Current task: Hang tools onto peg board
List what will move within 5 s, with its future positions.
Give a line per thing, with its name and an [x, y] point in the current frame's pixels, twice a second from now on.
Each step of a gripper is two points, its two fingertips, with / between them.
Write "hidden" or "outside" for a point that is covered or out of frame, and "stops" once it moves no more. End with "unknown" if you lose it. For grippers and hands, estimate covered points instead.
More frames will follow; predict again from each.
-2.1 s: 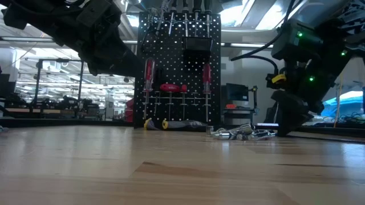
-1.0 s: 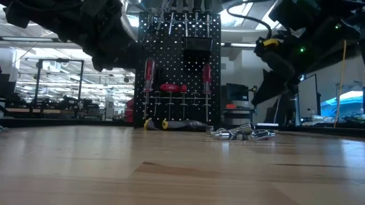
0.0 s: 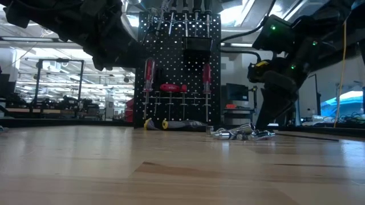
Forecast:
blue T-handle hex key: [299, 136] [299, 136] [290, 125] [269, 98] [248, 72] [235, 55] [234, 53] [232, 49] [231, 49] [227, 50] [224, 47]
robot's left gripper: [144, 65]/[147, 56] [144, 65]/[146, 57] [143, 67]/[146, 59] [149, 57]/[152, 47] [166, 30]/[172, 19] [198, 13]/[209, 2] [208, 26]/[218, 15] [211, 24]/[220, 13] [209, 27]/[217, 18] [216, 21]/[216, 21] [217, 18]/[217, 17]
robot's right gripper: [258, 125]/[260, 126] [256, 135]/[257, 136] [255, 138]/[255, 138] [246, 110]/[246, 110] [223, 59]/[223, 59] [219, 40]/[220, 40] [220, 39]/[220, 39] [219, 34]/[219, 34] [219, 35]/[219, 35] [218, 35]/[219, 35] [218, 34]/[221, 37]

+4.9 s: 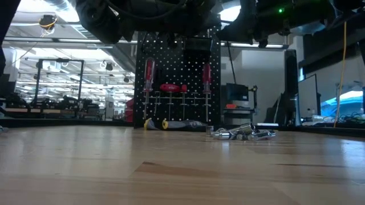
blue T-handle hex key: [228, 51] [205, 32] [199, 37] [201, 40] [204, 43] [198, 47] [187, 61] [182, 65] stops
robot's left gripper: [218, 19]/[218, 19] [191, 12]/[191, 12] [183, 12]/[183, 11] [192, 20]/[193, 20] [202, 26]/[203, 27] [201, 29]/[201, 30] [179, 50]/[179, 50] [176, 53]/[176, 53] [174, 55]/[174, 55] [175, 58]/[175, 58] [169, 52]/[170, 52]
robot's right gripper: [218, 35]/[219, 37] [238, 14]/[241, 21] [246, 31]/[247, 38] [245, 36]/[247, 40] stops

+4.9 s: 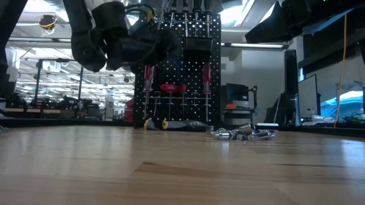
blue T-handle hex key: [179, 66] [180, 58] [182, 59] [181, 58] [180, 56] [175, 38] [184, 16] [188, 13] [187, 20] [187, 18] [188, 18]
robot's left gripper: [170, 54]/[170, 54] [172, 46]/[173, 45] [175, 49]/[176, 49] [170, 46]/[171, 46] [173, 42]/[173, 41] [172, 25]/[173, 24] outside outside outside outside outside
robot's right gripper: [246, 37]/[247, 42] [246, 37]/[247, 42] [246, 37]/[247, 42] [246, 38]/[248, 42] [246, 38]/[248, 42] [246, 38]/[247, 42] [246, 37]/[247, 42] [240, 34]/[241, 40] [202, 44]/[203, 47] [189, 45]/[189, 45] [196, 47]/[196, 47]

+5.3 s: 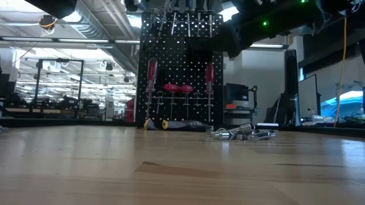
blue T-handle hex key: [188, 18] [193, 34] [184, 65] [185, 61] [185, 58] [186, 58] [187, 59] [190, 59] stops
small black bin: [201, 47] [201, 47] [201, 47] [202, 46] [204, 46] [204, 46] [205, 46] [207, 44] [209, 42] stops
robot's left gripper: outside [187, 9]/[187, 9] [179, 48]/[179, 48] [174, 50]/[174, 50] [178, 47]/[178, 46] [176, 43]/[176, 43] [181, 46]/[182, 45] [185, 49]/[185, 48] stops
robot's right gripper: [203, 47]/[203, 47] [235, 31]/[235, 31] [256, 49]/[256, 49] [255, 46]/[255, 46] [255, 46]/[255, 46] [255, 46]/[255, 46] [255, 46]/[255, 46] [255, 46]/[255, 46] [255, 46]/[255, 46] [255, 46]/[255, 46] [247, 55]/[247, 55]

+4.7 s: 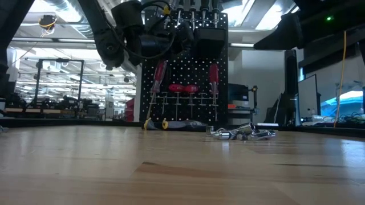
blue T-handle hex key: [192, 59] [192, 59] [192, 59] [192, 59] [192, 59] [193, 60] [194, 59] [195, 66] [197, 73] [198, 78] [197, 82]
small black bin: [210, 41] [209, 44] [209, 44] [209, 44] [208, 42] [201, 32] [199, 31] [197, 42] [196, 45] stops
robot's left gripper: [186, 48]/[187, 48] [184, 47]/[185, 46] [185, 46]/[185, 46] [185, 46]/[185, 46] [184, 46]/[185, 46] [188, 50]/[189, 49] [189, 51]/[190, 50] [188, 56]/[189, 56] [191, 68]/[191, 68] [192, 72]/[193, 72] [190, 62]/[196, 61]
robot's right gripper: [254, 47]/[254, 47] [238, 60]/[241, 60] [231, 65]/[235, 66] [223, 76]/[225, 78] [218, 79]/[218, 80] [215, 79]/[215, 80] stops

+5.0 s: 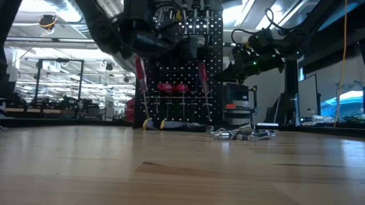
robot's left gripper: [190, 62]/[196, 61] [176, 58]/[182, 57] [153, 74]/[157, 73] [144, 81]/[148, 81] [134, 92]/[138, 93] [135, 92]/[138, 93] [144, 85]/[148, 86] [151, 96]/[155, 97] stops
robot's right gripper: [215, 79]/[216, 80] [215, 79]/[216, 80] [220, 74]/[223, 77] [225, 77]/[227, 80] [221, 83]/[225, 85] [224, 83]/[228, 83] [235, 66]/[232, 70] [228, 100]/[220, 99] [226, 126]/[217, 122] [227, 138]/[219, 135] [218, 134]/[217, 133]

